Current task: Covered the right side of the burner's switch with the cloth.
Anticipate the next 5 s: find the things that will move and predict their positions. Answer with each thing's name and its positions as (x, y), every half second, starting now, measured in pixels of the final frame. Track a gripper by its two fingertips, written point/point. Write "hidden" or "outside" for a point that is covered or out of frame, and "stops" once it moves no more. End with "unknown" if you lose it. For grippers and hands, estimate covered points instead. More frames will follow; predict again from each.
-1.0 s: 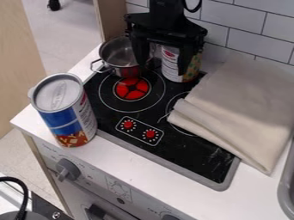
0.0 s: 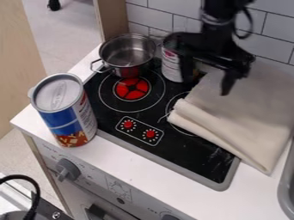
cream folded cloth: (243, 110) (243, 110) (243, 110) (243, 110) (239, 115) (226, 127) (214, 139) (203, 149) (196, 155) stops
black robot gripper: (187, 83)/(224, 95) (225, 103)/(253, 114) (222, 105)/(260, 120) (231, 110)/(257, 120) (235, 118)/(248, 124) (225, 130)/(236, 135) (214, 141)/(225, 146) (203, 151)/(215, 156) (187, 155)/(206, 165) (170, 143)/(212, 164) (151, 106)/(191, 128)

